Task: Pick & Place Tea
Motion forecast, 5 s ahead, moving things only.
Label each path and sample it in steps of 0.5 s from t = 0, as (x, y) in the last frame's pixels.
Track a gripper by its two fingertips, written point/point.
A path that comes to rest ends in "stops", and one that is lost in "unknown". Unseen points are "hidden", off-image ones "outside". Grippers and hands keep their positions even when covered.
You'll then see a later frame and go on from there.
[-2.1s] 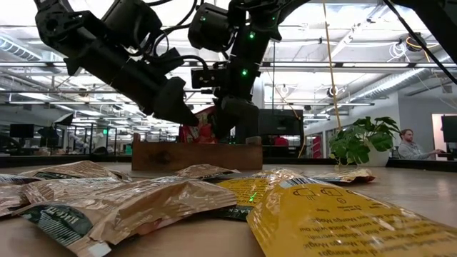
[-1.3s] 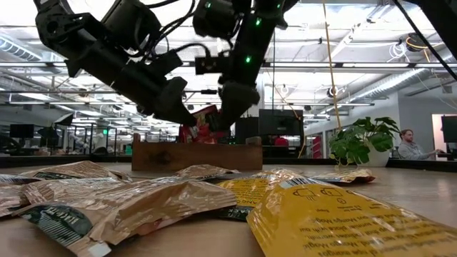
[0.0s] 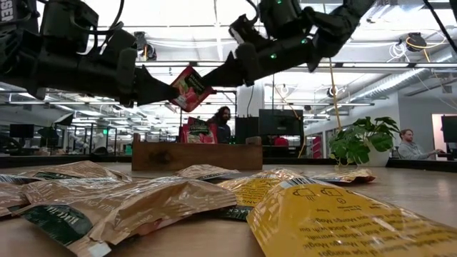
red tea packet: (191, 89) (191, 93) (193, 104) (209, 98) (210, 138) (204, 138) (199, 138) (198, 131) (195, 133) stops
robot's left gripper: (181, 93)/(181, 93) (181, 95)/(181, 95) (180, 98)/(181, 96) (179, 98)/(182, 95) (176, 100)/(179, 98) (176, 100)/(179, 98) (176, 102)/(179, 100) (175, 106)/(178, 104) stops
robot's right gripper: (197, 79)/(199, 80) (192, 81)/(192, 81) (199, 93)/(199, 93) (213, 87)/(213, 87) (209, 127)/(209, 127) (205, 134)/(205, 134) (200, 134)/(200, 134) (200, 132)/(201, 128) (197, 126)/(199, 119) (204, 124)/(206, 117) (201, 112)/(201, 111)

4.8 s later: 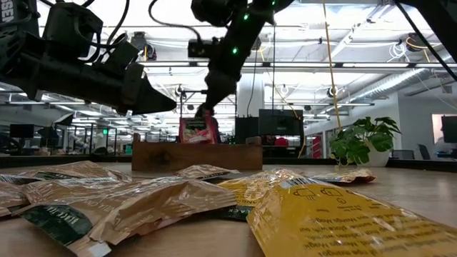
brown tea packet: (204, 172) (204, 172) (204, 172) (205, 172) (207, 172) (207, 172) (207, 172) (186, 173) (179, 173) stops
robot's right gripper: (206, 109)/(208, 103) (200, 129)/(200, 129) (198, 152)/(198, 152) (198, 150)/(198, 150) (194, 129)/(194, 129) (229, 129)/(229, 129) (243, 147)/(243, 147) (248, 132)/(248, 132) (288, 59)/(287, 60) (369, 127)/(335, 110) (388, 179)/(350, 157)

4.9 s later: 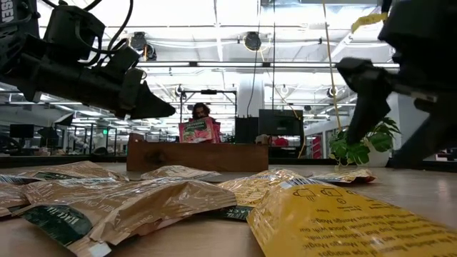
yellow tea packet: (341, 177) (337, 177) (328, 166) (314, 123) (297, 81) (258, 86) (230, 120) (235, 135) (241, 152) stops
robot's right gripper: (388, 168)/(349, 148) (363, 196)/(334, 172) (348, 191)/(332, 176) (343, 177)/(342, 177) (297, 59)/(297, 59) (260, 65)/(260, 65) (234, 108)/(234, 108) (239, 123)/(239, 123) (238, 123)/(242, 122) (235, 119)/(236, 117) (240, 127)/(240, 127)

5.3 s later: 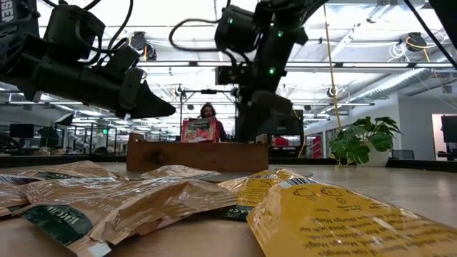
red tea packet: (198, 137) (203, 137) (210, 138) (212, 138) stops
wooden box: (198, 156) (203, 156) (210, 156) (211, 156) (213, 156) stops
yellow tea packet: (241, 153) hidden hidden hidden hidden hidden hidden (252, 146) stops
brown tea packet: (179, 173) (186, 173) (205, 173) stops
robot's right gripper: (239, 143)/(239, 143) (242, 157)/(242, 157) (247, 161)/(247, 161) (236, 142)/(236, 142) (244, 142)/(244, 142) (253, 159)/(253, 159) (250, 161)/(250, 161) (246, 145)/(246, 145) (276, 102)/(274, 102) (323, 187)/(281, 148) (303, 186)/(270, 153)

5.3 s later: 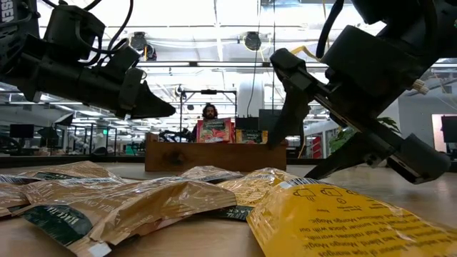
yellow tea packet: (266, 179) (232, 164) (241, 122) (245, 124) (249, 125) (251, 126) (252, 148) (252, 149) (249, 151) (248, 152) (254, 151)
brown tea packet: (126, 212) (120, 214) (119, 215) (119, 215) (119, 215) (119, 215) (119, 215) (118, 215) (115, 216) stops
brown tea packet: (208, 173) (202, 173) (189, 175) stops
robot's right gripper: (298, 185)/(268, 155) (276, 162)/(274, 160) (266, 113)/(266, 113) (272, 94)/(272, 94) (263, 120)/(263, 120) (265, 130)/(265, 130) (262, 125)/(265, 125) (239, 92)/(239, 92) (256, 150)/(256, 150) (248, 126)/(248, 126) (258, 159)/(258, 159)

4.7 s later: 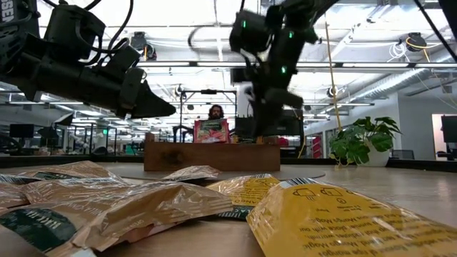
yellow tea packet: (241, 196) (241, 196) (241, 196) (241, 196) (241, 196) (241, 196) (241, 196) (241, 196) (238, 196) (219, 195) (199, 198)
brown tea packet: (114, 216) (114, 216) (114, 216) (114, 216) (114, 216) (114, 216) (114, 216) (114, 216) (111, 217) (93, 221) (75, 224)
robot's right gripper: (252, 138)/(252, 138) (264, 165)/(264, 165) (249, 159)/(249, 159) (250, 153)/(250, 153) (241, 138)/(241, 138) (243, 97)/(243, 97) (335, 139)/(287, 113) (311, 188)/(266, 129) (280, 176)/(236, 132) (286, 211)/(233, 164) (270, 236)/(229, 201)

